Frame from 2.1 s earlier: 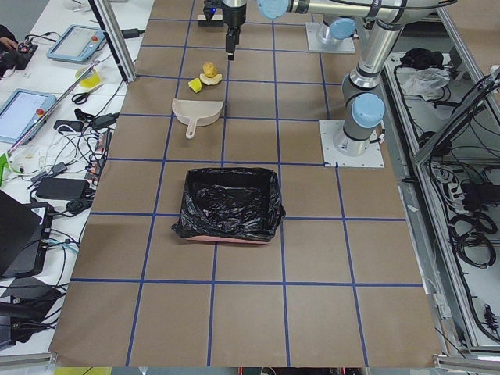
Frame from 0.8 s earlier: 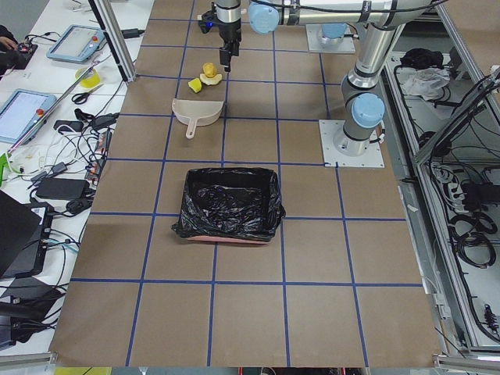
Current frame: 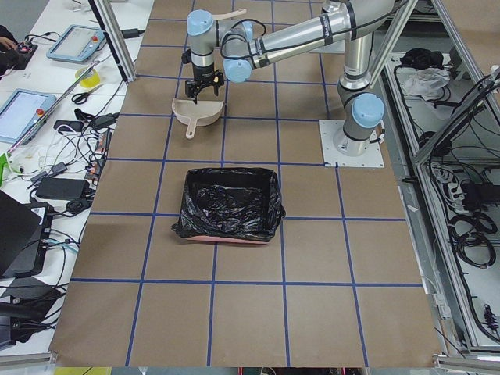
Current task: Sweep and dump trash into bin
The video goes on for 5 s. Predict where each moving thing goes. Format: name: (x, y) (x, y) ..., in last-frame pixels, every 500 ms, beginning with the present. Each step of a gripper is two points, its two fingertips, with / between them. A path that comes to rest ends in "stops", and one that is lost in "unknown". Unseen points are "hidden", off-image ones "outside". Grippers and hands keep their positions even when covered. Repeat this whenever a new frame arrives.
robot's left gripper: (196, 103)/(215, 96) (182, 115)/(203, 114) (180, 124)/(201, 125) (181, 128)/(202, 128) (183, 129)/(200, 129) (187, 130)/(195, 130) stops
robot's right gripper: outside (237, 4)/outside (235, 10)/(232, 1) (236, 15)/(234, 6) (236, 19)/(235, 11) (237, 20)/(235, 13) stops

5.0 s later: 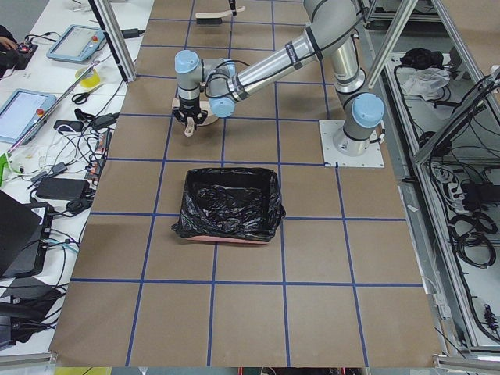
beige hand brush with black bristles: (214, 16) (214, 27) (215, 38) (218, 48) (220, 56) (222, 63) hidden hidden hidden hidden hidden
robot's right gripper: (234, 18)/(234, 16) (230, 27)/(231, 25) (233, 42)/(234, 39) (239, 53)/(240, 50) (244, 61)/(245, 58) (243, 67)/(244, 64) (236, 74)/(237, 71) (233, 83)/(235, 80) (230, 92)/(231, 89) (231, 98)/(233, 96) (234, 104)/(236, 102)

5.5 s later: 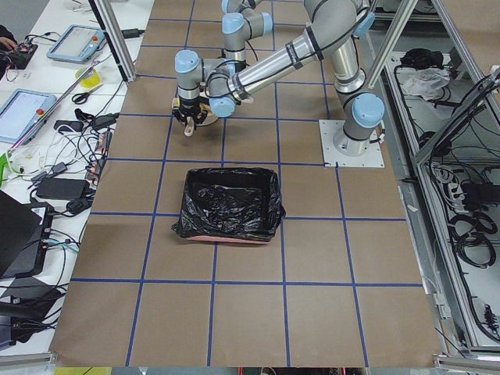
beige dustpan: (196, 113) (196, 113) (194, 102) (198, 101) (203, 103) (212, 120) (226, 149) (238, 176) (245, 188) (243, 186) (229, 166)
beige hand brush with black bristles: (220, 100) hidden (198, 41) (199, 30) (201, 16) (203, 11) (207, 13) (209, 14) stops
yellow sponge piece: (180, 105) (180, 105) (179, 94) hidden hidden hidden hidden (212, 176) (229, 205) (238, 221) (238, 221)
orange-yellow potato-like lump: (199, 107) (199, 107) (198, 98) hidden hidden hidden hidden hidden hidden (225, 191) (225, 191)
curved pale bread piece: (202, 110) (202, 109) (202, 102) (206, 102) (211, 104) (222, 120) (236, 146) (249, 171) (247, 187) (245, 197) (246, 198)
robot's left gripper: (188, 128)/(195, 129) (187, 127)/(195, 128) (187, 121)/(194, 122) (190, 113)/(198, 112) (196, 119)/(204, 118) (207, 152)/(216, 150) (221, 184)/(232, 182) (233, 206)/(244, 203) (238, 216)/(250, 213) (225, 212)/(238, 210) (204, 192)/(216, 191)
robot's right gripper: (239, 106)/(241, 103) (232, 89)/(234, 86) (221, 58)/(223, 55) (219, 30)/(221, 27) (220, 16)/(221, 14) (226, 14)/(226, 12) (230, 16)/(230, 14) stops

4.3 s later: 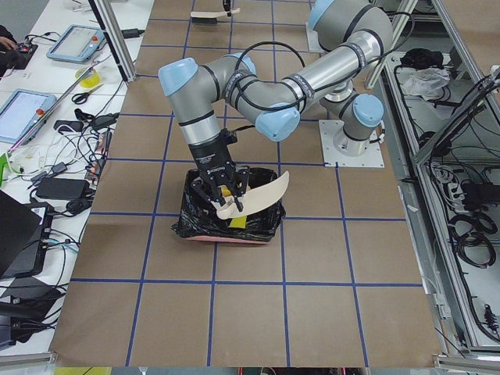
beige dustpan: (249, 195) (235, 175) (221, 154) (208, 134) (199, 125) (190, 116) stops
robot's left gripper: (229, 214)/(241, 211) (216, 205)/(228, 203) (193, 175)/(204, 175) (187, 150)/(196, 150) (183, 141)/(191, 141) (178, 129)/(186, 129) (184, 129)/(191, 129) (185, 130)/(192, 130) (181, 132)/(194, 133) (178, 118)/(199, 119) (192, 96)/(214, 93)
robot's right gripper: (229, 19)/(230, 17) (230, 20)/(230, 17) (228, 18)/(229, 11) outside outside outside outside outside outside stops

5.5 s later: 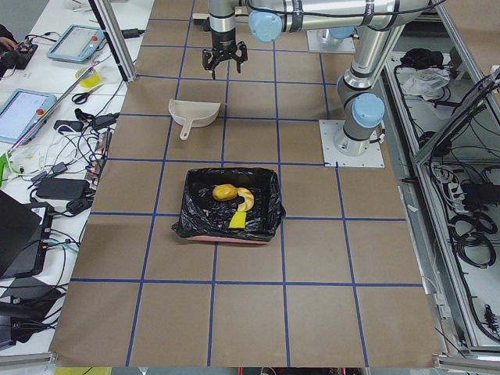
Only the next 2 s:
robot's left gripper: (215, 79)/(237, 73) (226, 74)/(243, 62) (234, 72)/(241, 57) (244, 67)/(243, 49) (243, 65)/(243, 48)

